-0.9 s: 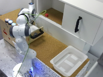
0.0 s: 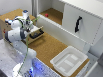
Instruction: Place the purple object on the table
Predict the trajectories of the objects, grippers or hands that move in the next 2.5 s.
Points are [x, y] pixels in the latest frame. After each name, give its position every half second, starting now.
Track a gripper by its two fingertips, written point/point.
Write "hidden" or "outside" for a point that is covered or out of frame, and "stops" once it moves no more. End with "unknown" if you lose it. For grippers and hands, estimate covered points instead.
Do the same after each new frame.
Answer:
gripper: [31, 30]/[27, 27] [30, 30]/[26, 28] [29, 29]/[27, 28] [32, 26]/[30, 25] [36, 27]/[35, 25] [42, 35]/[41, 34]

